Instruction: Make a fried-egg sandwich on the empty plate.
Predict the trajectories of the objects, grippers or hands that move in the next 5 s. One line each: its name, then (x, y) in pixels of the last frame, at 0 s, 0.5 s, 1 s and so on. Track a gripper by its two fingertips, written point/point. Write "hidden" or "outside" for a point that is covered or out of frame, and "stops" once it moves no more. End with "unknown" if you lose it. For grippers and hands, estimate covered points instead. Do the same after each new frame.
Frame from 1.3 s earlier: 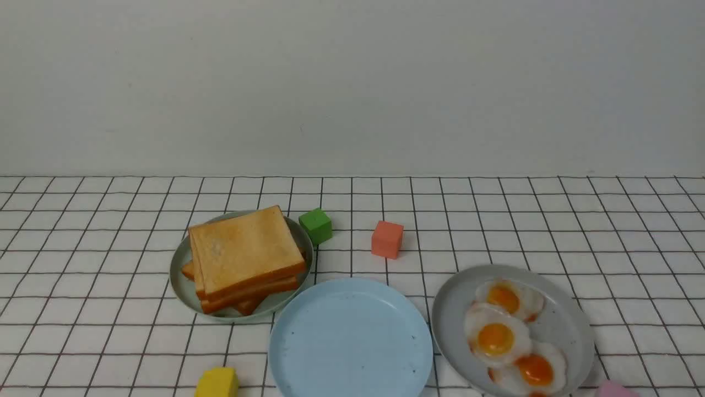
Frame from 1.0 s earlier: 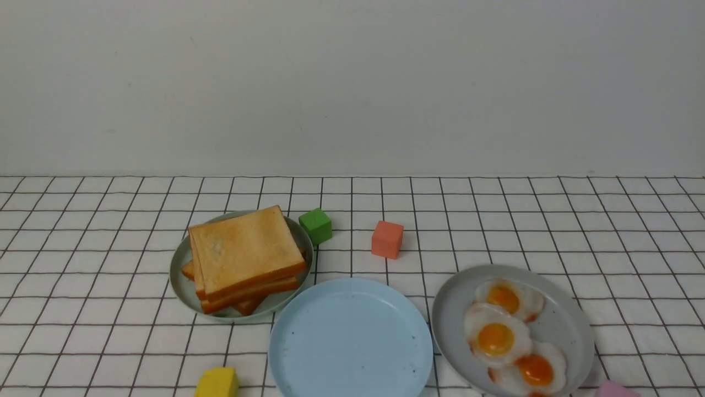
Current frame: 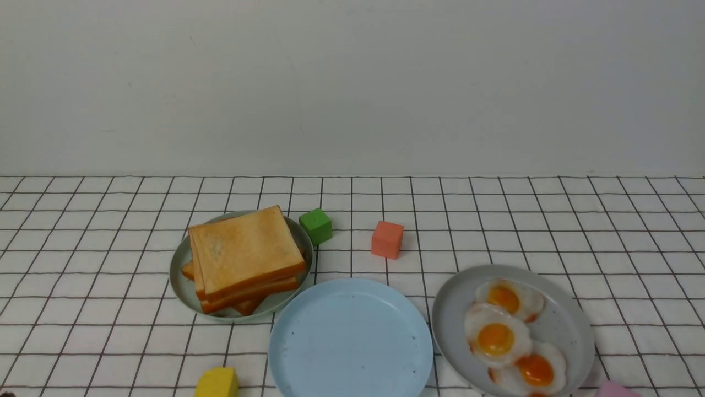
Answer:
toast slice: (247, 253) (247, 253) (247, 253) (247, 253) (247, 253) (248, 253) (256, 250) (263, 248) (257, 257) (329, 315) (346, 343)
robot's left gripper: outside outside outside outside (116, 256)/(138, 239) (177, 253)/(197, 244) (204, 266)/(222, 257) (213, 266)/(230, 258) (219, 262)/(221, 261) (298, 307)/(299, 306) (299, 331)/(314, 327)
robot's right gripper: outside outside outside outside (675, 196)/(701, 201) (641, 200)/(665, 204) (640, 201)/(664, 204) (640, 203)/(663, 207) (640, 204)/(663, 207) (639, 208)/(663, 212) (622, 221)/(649, 223)

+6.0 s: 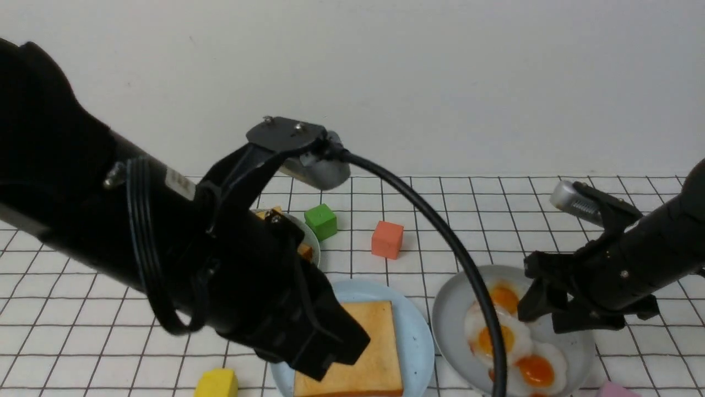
toast slice: (250, 256) (250, 256) (250, 256) (250, 256) (250, 256) (250, 256) (250, 256) (250, 256) (251, 255) (286, 263) (346, 292)
fried egg: (497, 335) (496, 335) (492, 322) (469, 309) (418, 325) (368, 340) stops
robot's left gripper: (357, 345)/(357, 346) (336, 344)/(336, 344) (323, 343)/(323, 343) (213, 372)/(213, 372) (211, 367)/(211, 367) (215, 361)/(215, 361) (248, 264)/(249, 264) (195, 270)/(211, 262) (206, 277)/(220, 270) (214, 250)/(215, 250) (312, 317)/(313, 316)
robot's right gripper: (520, 314)/(552, 324) (509, 321)/(532, 330) (514, 322)/(522, 325) (435, 281)/(439, 283) (358, 304)/(370, 308) (398, 264)/(436, 263) (467, 270)/(502, 251) (454, 330)/(489, 301) (455, 330)/(489, 301) (460, 337)/(494, 308) (467, 338)/(501, 307)

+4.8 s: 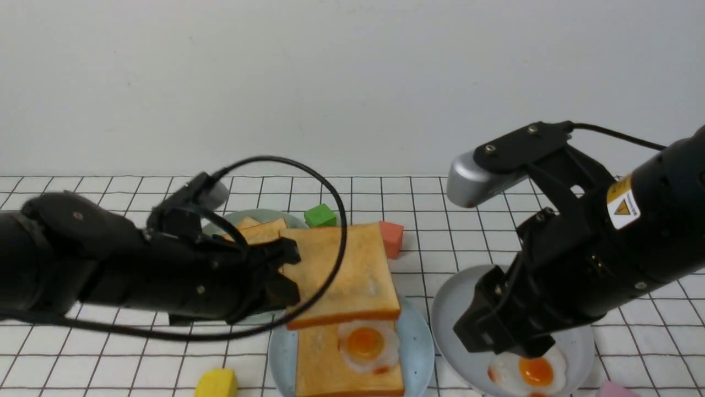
toast slice: (339, 276) (356, 315) (361, 330) stops
robot's left gripper: (289, 292)/(290, 292) (311, 331)/(312, 331) (310, 347)/(329, 339) (279, 347)/(324, 342) (188, 390)/(190, 390) outside outside outside outside outside outside
robot's right gripper: (463, 337)/(497, 307) (471, 344)/(505, 313) (479, 331)/(511, 304) (571, 264)/(571, 264) (694, 292)/(694, 292) outside outside outside outside outside outside

